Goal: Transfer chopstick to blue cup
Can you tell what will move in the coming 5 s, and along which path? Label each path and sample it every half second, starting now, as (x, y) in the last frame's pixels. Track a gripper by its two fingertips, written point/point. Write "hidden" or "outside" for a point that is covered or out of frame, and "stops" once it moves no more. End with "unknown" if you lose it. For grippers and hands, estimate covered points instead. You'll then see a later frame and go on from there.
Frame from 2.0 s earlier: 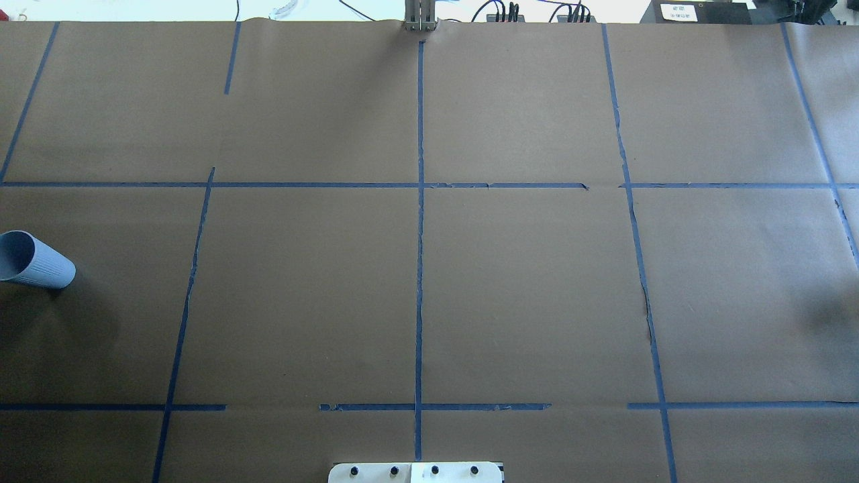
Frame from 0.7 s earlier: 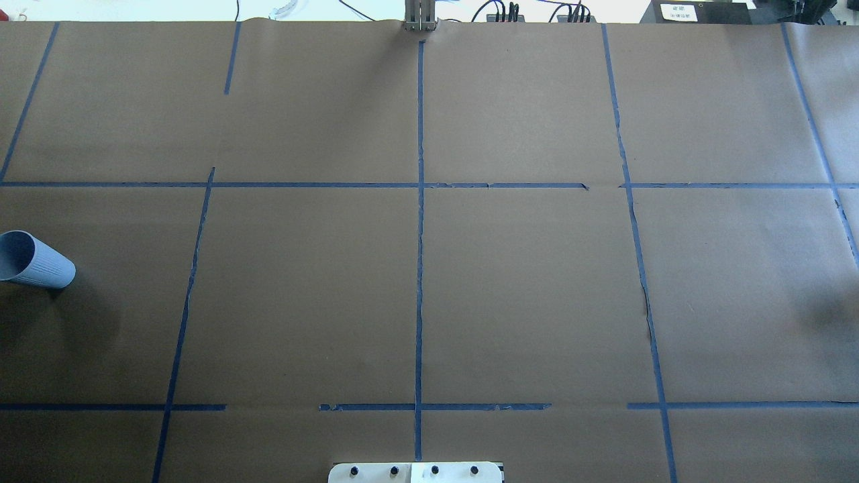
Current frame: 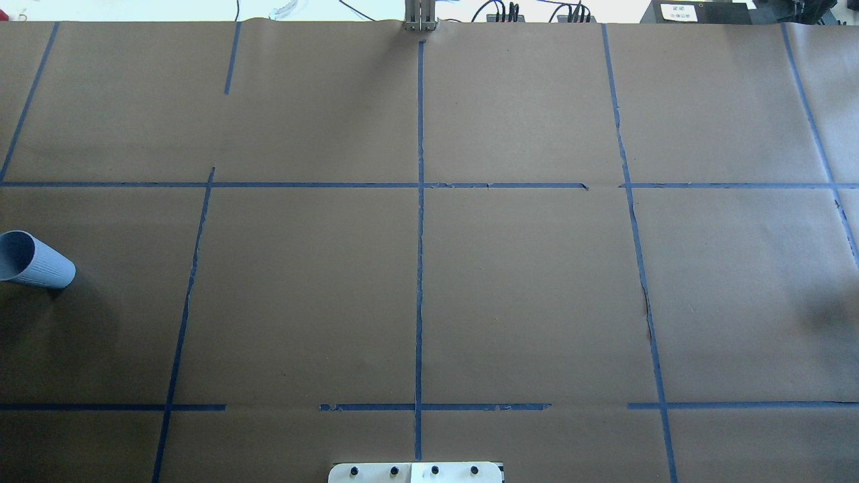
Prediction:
blue cup: (35, 262) (35, 262) (35, 262) (127, 256) (248, 248) (370, 240) (415, 245) (422, 256) stops
robot's left gripper: outside outside/(2, 262) outside/(7, 270) (36, 236)/(39, 236) (221, 216)/(223, 216) (366, 246)/(369, 245) (400, 261)/(402, 260) (401, 268)/(405, 267) (384, 246)/(424, 232) (334, 219)/(389, 196) (328, 218)/(382, 196)

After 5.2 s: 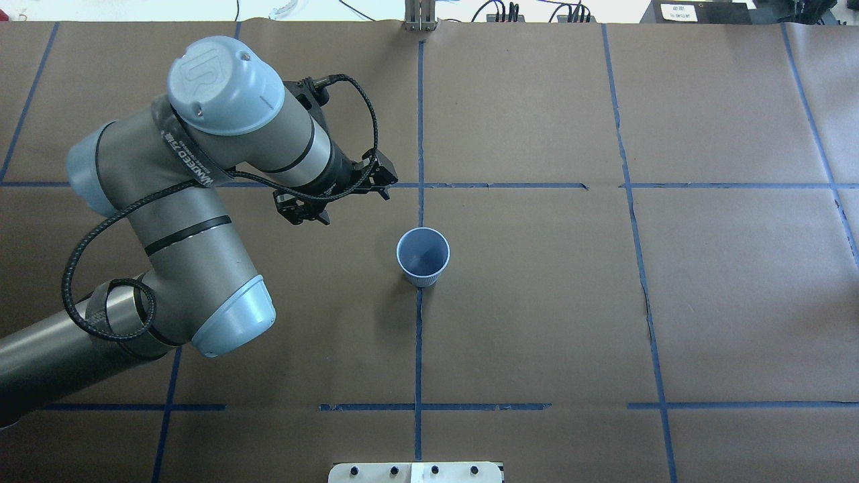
pink chopstick: hidden hidden hidden hidden hidden hidden (781, 152) (610, 162) (469, 199) (444, 222) (446, 239)
robot's left gripper: (328, 219)/(382, 196) (329, 220)/(382, 196) (326, 227)/(378, 202) (324, 230)/(374, 203) (324, 228)/(374, 200) (318, 219)/(368, 191) (295, 206)/(346, 180) (274, 198)/(324, 171) stops
robot's right gripper: outside outside outside outside outside outside outside (615, 159)/(620, 162) (475, 198)/(481, 200) (452, 218)/(458, 220) (454, 236)/(460, 238)

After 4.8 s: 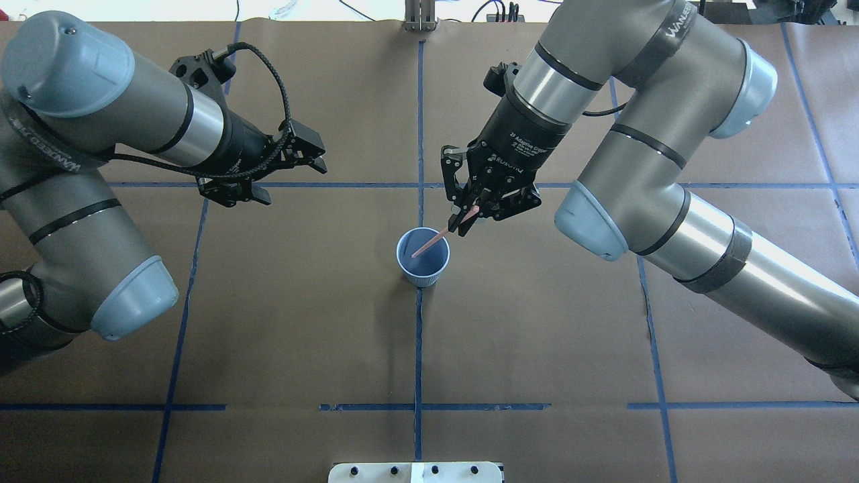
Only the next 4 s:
robot's left gripper: (270, 198)/(321, 169) (270, 199)/(321, 171) (269, 200)/(320, 172) (232, 207)/(284, 182) (68, 190)/(125, 186) outside outside outside outside
robot's right gripper: (452, 229)/(458, 232) (453, 242)/(460, 245) (443, 219)/(491, 239) (549, 170)/(600, 198) (687, 153)/(738, 169) outside outside outside outside

